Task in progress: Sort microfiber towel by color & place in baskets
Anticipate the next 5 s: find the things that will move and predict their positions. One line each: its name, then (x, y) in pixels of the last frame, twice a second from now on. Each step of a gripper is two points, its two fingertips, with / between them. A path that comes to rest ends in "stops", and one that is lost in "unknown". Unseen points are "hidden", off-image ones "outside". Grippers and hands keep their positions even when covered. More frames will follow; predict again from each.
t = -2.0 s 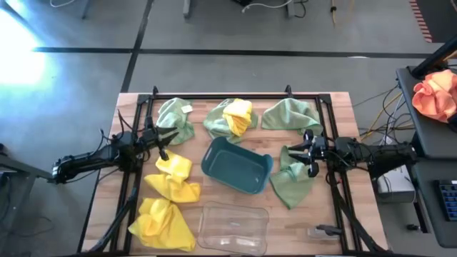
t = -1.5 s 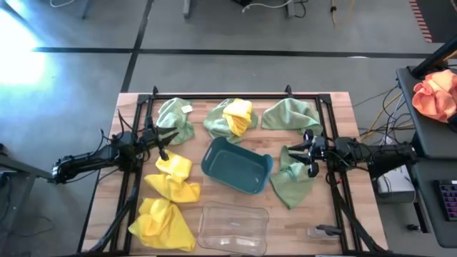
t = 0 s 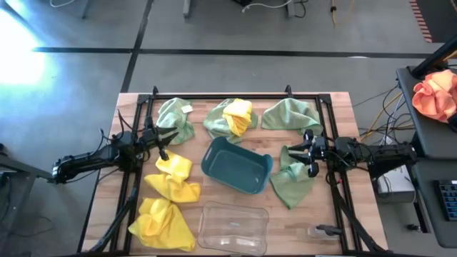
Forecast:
robot's left gripper: (177, 129)/(179, 132) (177, 129)/(179, 132) (177, 129)/(179, 132) (177, 129)/(179, 132) (177, 128)/(178, 131) (177, 128)/(178, 130) (173, 122)/(174, 124) (170, 121)/(171, 123) (168, 123)/(167, 125) (164, 126)/(163, 129) (176, 139)/(174, 143)
robot's right gripper: (287, 155)/(287, 150) (287, 153)/(287, 148) (287, 153)/(287, 148) (287, 152)/(287, 148) (287, 151)/(287, 147) (287, 151)/(287, 147) (289, 140)/(290, 137) (290, 143)/(290, 141) (295, 139)/(296, 135) (294, 138)/(296, 133) (298, 136)/(300, 131)

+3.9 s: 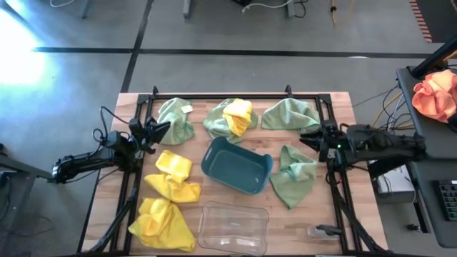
robot's left gripper: (170, 123)/(170, 125) (161, 123)/(160, 126) (173, 137)/(172, 140) (178, 128)/(178, 131) (175, 122)/(177, 126) stops
robot's right gripper: (295, 140)/(296, 137) (294, 138)/(295, 133) (297, 136)/(299, 131) (302, 132)/(303, 127) (306, 129)/(309, 124) (308, 128)/(309, 123) (306, 112)/(309, 108) (299, 113)/(303, 109) (301, 113)/(305, 110) (299, 116)/(302, 113) (296, 118)/(300, 115)

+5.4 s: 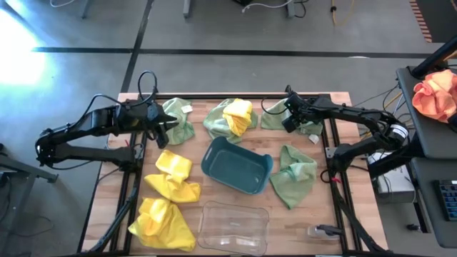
green microfiber towel: (291, 116) (290, 117) (288, 119) (288, 119) (287, 119) (279, 120) (265, 123) (253, 128) (249, 143) (246, 159) (242, 164)
robot's right gripper: (294, 118)/(300, 113) (292, 121)/(298, 116) (292, 125)/(298, 120) (291, 125)/(294, 123) (289, 125)/(289, 125) (281, 101)/(281, 101) (270, 93)/(270, 93) (255, 117)/(256, 117) (249, 141)/(249, 141) (247, 150)/(247, 149) (242, 153)/(242, 153)

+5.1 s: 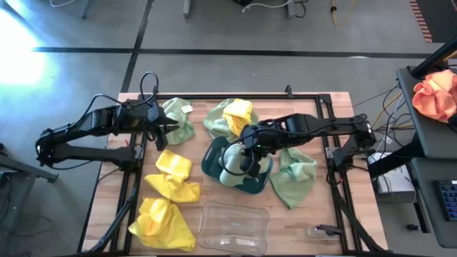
robot's right gripper: (242, 154)/(242, 153) (242, 156)/(244, 150) (267, 152)/(269, 148) (280, 153)/(282, 149) (290, 155)/(292, 152) (300, 165)/(303, 162) (300, 168)/(304, 162) (300, 172)/(304, 166) (298, 174)/(302, 167) (299, 171)/(299, 170) (298, 170)/(298, 170)

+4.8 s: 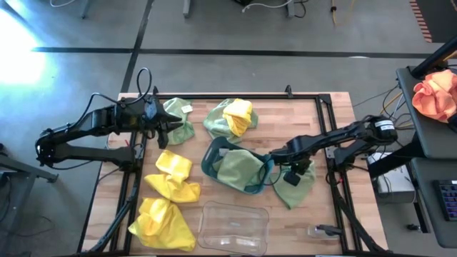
green microfiber towel: (293, 178) (283, 169) (273, 160) (260, 152) (243, 152) (242, 159) (235, 174) stops
robot's right gripper: (300, 172)/(300, 172) (290, 164)/(290, 164) (277, 142)/(277, 142) (261, 136)/(261, 136) (253, 130)/(253, 130) (247, 142)/(247, 142) (243, 154)/(243, 154) (246, 156)/(246, 156) (249, 154)/(249, 154) (250, 156)/(252, 152) (250, 131)/(253, 128)

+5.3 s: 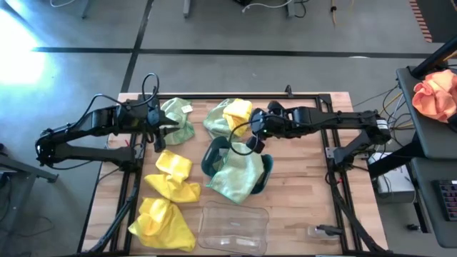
yellow microfiber towel: (239, 116) (239, 116) (239, 116) (239, 116) (239, 116) (238, 116) (237, 116) (237, 117) (232, 124) (229, 138) (230, 152)
robot's right gripper: (251, 126)/(252, 123) (245, 132)/(247, 128) (240, 125)/(241, 122) (242, 115)/(243, 112) (244, 119)/(246, 116) (244, 119)/(247, 114) (241, 122)/(243, 118) (242, 120)/(242, 120) (239, 116)/(239, 116) (235, 131)/(235, 131) (242, 164)/(242, 164)

